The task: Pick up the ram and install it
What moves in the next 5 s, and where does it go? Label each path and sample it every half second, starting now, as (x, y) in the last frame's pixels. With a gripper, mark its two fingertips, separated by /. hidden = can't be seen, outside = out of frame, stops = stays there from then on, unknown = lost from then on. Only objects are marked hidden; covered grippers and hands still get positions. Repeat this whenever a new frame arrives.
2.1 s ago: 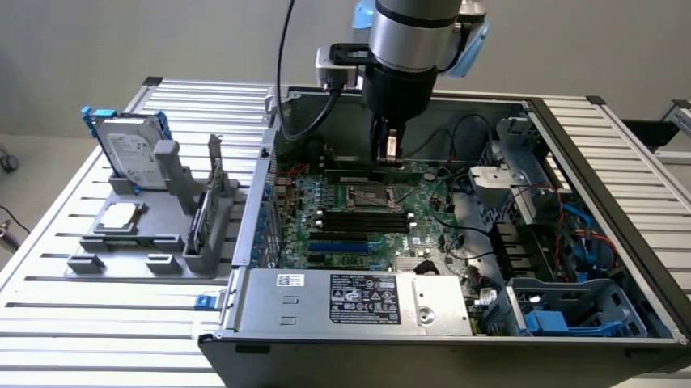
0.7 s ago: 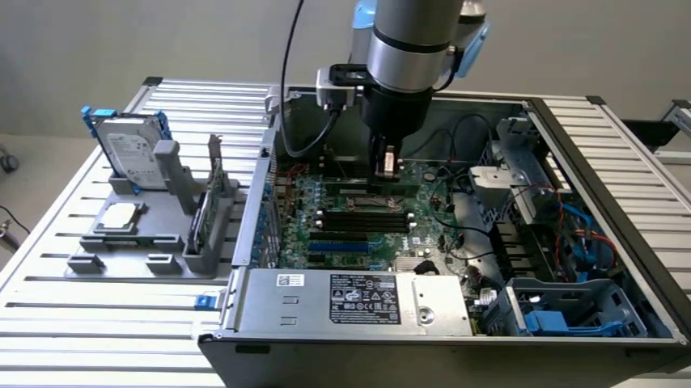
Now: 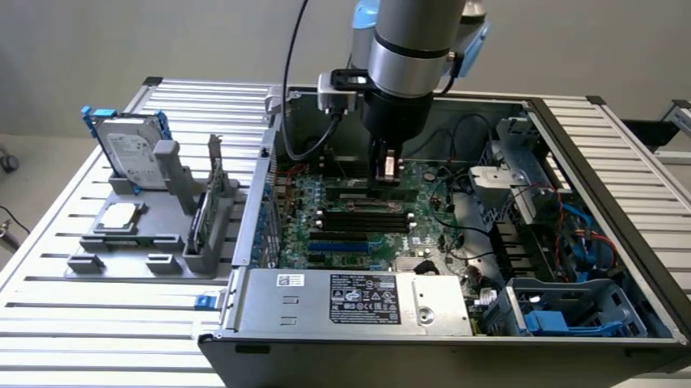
green RAM stick: (371, 195) (371, 199) (370, 203) (369, 207) (368, 211) stops
gripper: (373, 192)/(373, 193) (373, 196)/(373, 198) (372, 200)/(372, 202) (371, 204)/(371, 206) (370, 207)/(370, 209) stops

